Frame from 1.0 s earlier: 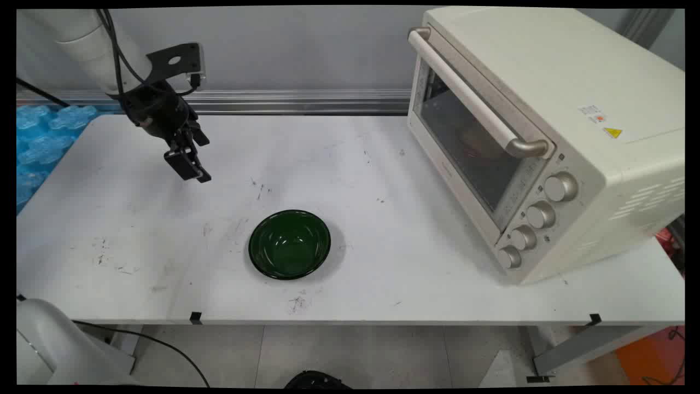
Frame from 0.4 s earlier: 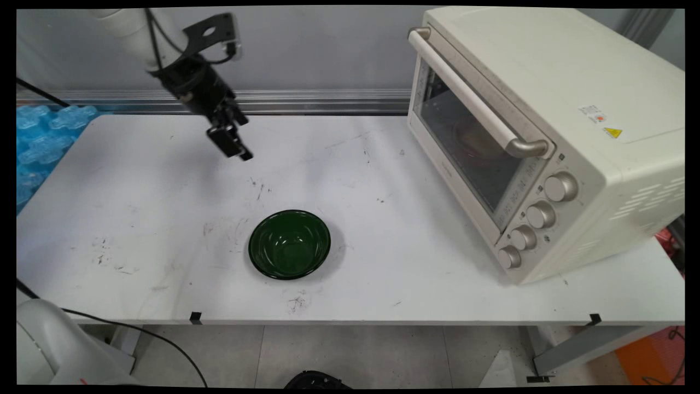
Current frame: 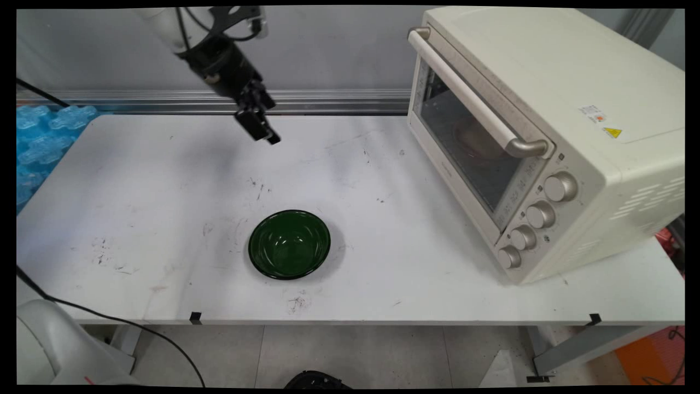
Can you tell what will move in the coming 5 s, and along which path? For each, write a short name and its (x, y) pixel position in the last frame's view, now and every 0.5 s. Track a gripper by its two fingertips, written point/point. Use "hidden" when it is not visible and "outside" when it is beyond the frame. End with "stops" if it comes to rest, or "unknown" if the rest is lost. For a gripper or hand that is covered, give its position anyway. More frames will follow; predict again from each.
black robot gripper: (276, 140)/(271, 105) (310, 112)/(308, 97) (341, 84)/(338, 78) (373, 68)/(369, 62) (404, 52)/(401, 47) (433, 43)/(429, 37) (452, 44)/(448, 39) (462, 52)/(458, 47) (468, 65)/(463, 59) (472, 75)/(467, 69) (473, 79)/(469, 73)

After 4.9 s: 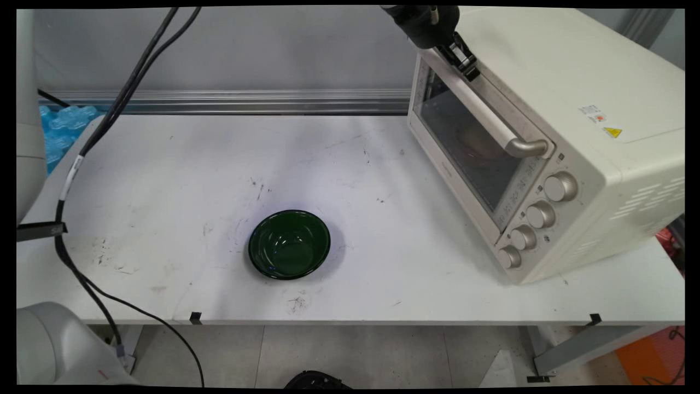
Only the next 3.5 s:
cream oven door with glass window: (469, 134) (469, 134) (462, 139) (449, 146) (434, 153) (420, 159) (410, 170) (401, 181)
black robot gripper: (474, 78)/(469, 72) (473, 85)/(468, 79) (456, 94)/(453, 88) (433, 106)/(430, 101) (406, 119)/(404, 114) (380, 133)/(378, 127) (364, 150)/(361, 145) (348, 168)/(346, 163)

